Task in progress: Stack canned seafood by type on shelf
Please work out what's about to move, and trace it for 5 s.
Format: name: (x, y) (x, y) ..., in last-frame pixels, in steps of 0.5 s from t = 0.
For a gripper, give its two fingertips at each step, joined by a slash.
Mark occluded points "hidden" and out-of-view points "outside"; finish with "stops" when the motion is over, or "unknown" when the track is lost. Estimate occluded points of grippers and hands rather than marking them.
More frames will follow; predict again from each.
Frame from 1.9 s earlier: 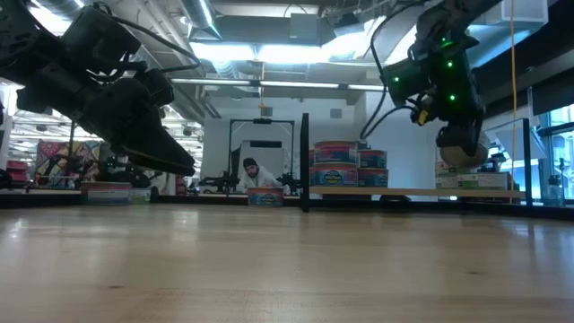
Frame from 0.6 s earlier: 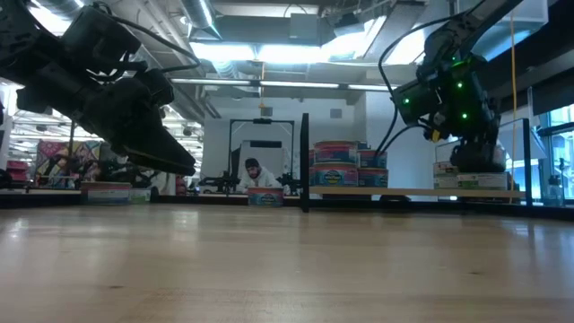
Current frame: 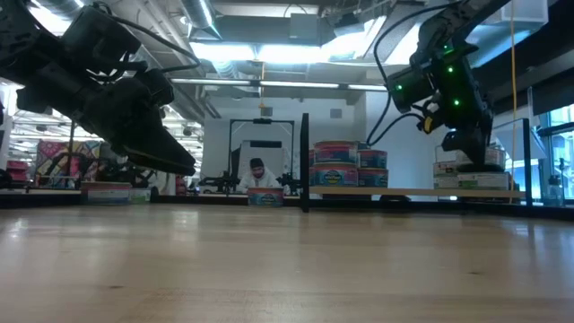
blue and pink salmon can: (265, 196) (265, 196) (265, 196) (265, 196) (265, 196) (265, 196) (265, 196) (265, 196) (262, 197) (266, 200) (277, 203)
robot's left gripper: (194, 172)/(194, 164) (194, 172)/(194, 164) (194, 172)/(194, 164) (195, 171)/(194, 163) (210, 139)/(207, 125) (246, 128)/(252, 124) (259, 140)/(270, 141) (262, 181)/(269, 183) (254, 193)/(259, 195) (259, 187)/(261, 188) (273, 184)/(270, 184)
robot's right gripper: (481, 159)/(486, 145) (491, 158)/(495, 144) (483, 158)/(488, 144) (459, 138)/(463, 126) (426, 147)/(423, 137) (364, 130)/(362, 131) (356, 127)/(359, 124) (359, 164)/(362, 159) (362, 172)/(361, 163) (345, 150)/(347, 140) (352, 159)/(347, 149)

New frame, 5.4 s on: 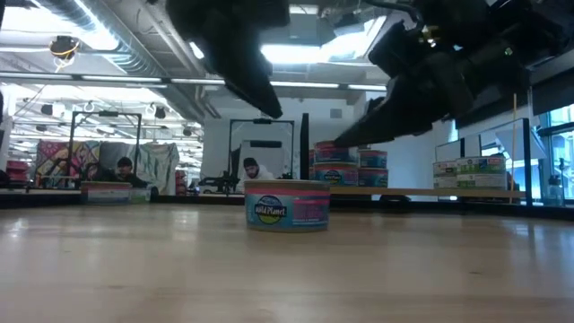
blue and pink salmon can: (287, 205) (287, 205) (287, 205) (285, 205) (280, 203) (279, 201) (278, 198) (280, 194) (283, 191) (285, 182) (297, 148)
robot's left gripper: (276, 118)/(274, 112) (266, 155)/(262, 151) (268, 161)/(259, 152) (264, 184)/(257, 182) (251, 197)/(241, 198) (246, 200)/(236, 201) (246, 201)/(236, 201) (248, 201)/(241, 202) (248, 201)/(242, 202) (249, 201)/(242, 201) (242, 166)/(234, 159)
robot's right gripper: (343, 123)/(334, 130) (339, 118)/(334, 129) (337, 120)/(334, 130) (337, 121)/(334, 131) (359, 108)/(338, 114) (315, 155)/(293, 138) (307, 182)/(287, 157) (309, 178)/(292, 146) (313, 196)/(290, 156) (297, 194)/(280, 160) (307, 152)/(299, 128)

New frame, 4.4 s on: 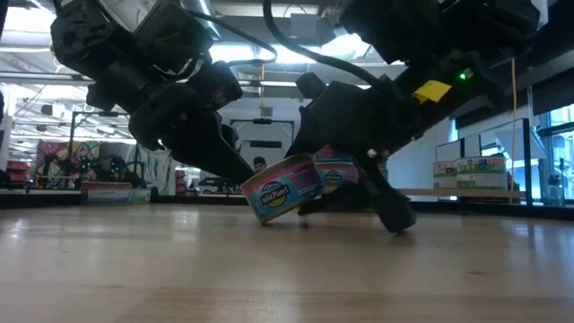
blue and pink salmon can: (283, 188) (294, 155) (352, 131) (397, 119) (391, 150) (388, 166) (382, 168) (378, 172) stops
robot's left gripper: (249, 201)/(242, 201) (246, 180)/(239, 176) (212, 172)/(205, 166) (212, 168)/(207, 162) (212, 167)/(207, 161) (212, 167)/(207, 161) (211, 168)/(207, 160) (211, 168)/(207, 160) (211, 168)/(207, 160) (238, 141)/(232, 133) (238, 152)/(223, 151)
robot's right gripper: (298, 198)/(279, 158) (302, 173)/(292, 146) (372, 105)/(366, 91) (403, 120)/(401, 108) (391, 147)/(390, 136) (389, 167)/(388, 155) (384, 171)/(383, 150) (383, 165)/(382, 147) (394, 163)/(391, 147) (386, 108)/(374, 115) (349, 119)/(345, 128)

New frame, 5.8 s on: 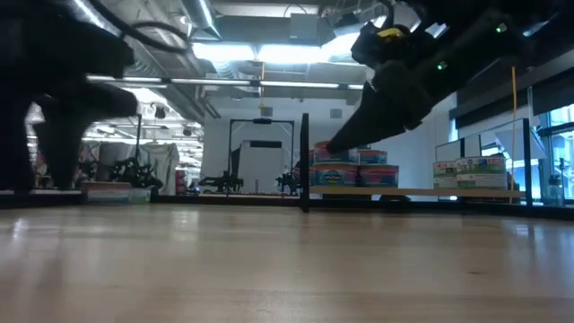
blue and pink salmon can: hidden hidden hidden hidden (0, 202) (108, 204) (242, 207) (242, 207) (240, 205) (227, 196) (214, 186)
robot's left gripper: (67, 190)/(29, 194) outside outside outside outside (171, 189)/(158, 191) (278, 149)/(278, 147) (220, 158)/(202, 153) (209, 181)/(196, 180) (196, 192)/(179, 194) (204, 186)/(189, 186)
robot's right gripper: (327, 132)/(334, 135) (318, 120)/(325, 122) (317, 118)/(324, 121) (317, 117)/(324, 120) (324, 128)/(329, 127) (334, 141)/(335, 138) (340, 149)/(340, 143) (339, 147)/(339, 142) (337, 144)/(337, 140) (329, 101)/(315, 116) (319, 103)/(310, 129)

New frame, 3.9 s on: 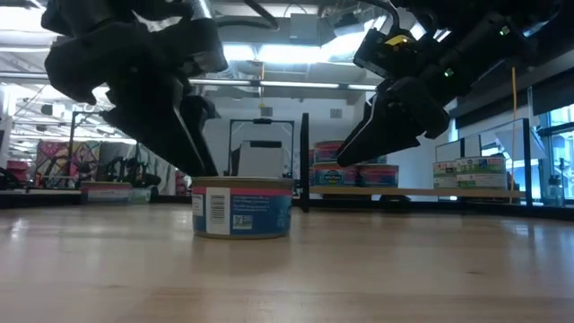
blue and pink salmon can: (242, 207) (229, 198) (217, 188) (210, 179) (227, 175) (241, 190) (255, 209) (249, 209) (244, 208) (240, 206) (236, 203)
robot's left gripper: (213, 177)/(199, 175) (201, 187)/(185, 187) (202, 188)/(186, 188) (208, 180)/(191, 173) (222, 161)/(209, 145) (239, 145)/(231, 127) (240, 145)/(232, 127) (226, 184)/(216, 181) (211, 196)/(196, 198) (206, 194)/(186, 199) (204, 194)/(184, 200)
robot's right gripper: (337, 145)/(337, 140) (330, 121)/(323, 127) (320, 92)/(309, 114) (304, 109)/(300, 140) (241, 189)/(254, 195) (258, 208)/(273, 198) (346, 202)/(341, 183) (330, 140)/(325, 140) (312, 127)/(291, 119) (293, 146)/(263, 113) (288, 193)/(250, 138)

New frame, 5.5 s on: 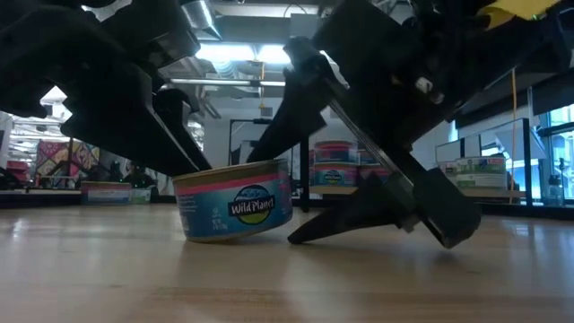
blue and pink salmon can: (233, 201) (231, 196) (238, 182) (307, 144) (361, 116) (396, 106) (384, 139) (378, 148) (376, 152) stops
robot's left gripper: (200, 192)/(179, 199) (200, 192)/(180, 198) (203, 189)/(186, 195) (191, 140)/(174, 137) (197, 133)/(184, 129) (202, 128)/(193, 124) (202, 128)/(192, 125) (200, 130)/(190, 129) (200, 130)/(190, 128) (200, 130)/(190, 128) (207, 127)/(200, 124)
robot's right gripper: (287, 213)/(251, 144) (267, 221)/(234, 146) (259, 210)/(239, 167) (294, 154)/(285, 126) (389, 82)/(383, 68) (396, 101)/(396, 89) (382, 134)/(383, 123) (378, 148)/(378, 136) (373, 153)/(373, 138) (376, 149)/(376, 134) (385, 138)/(384, 124)

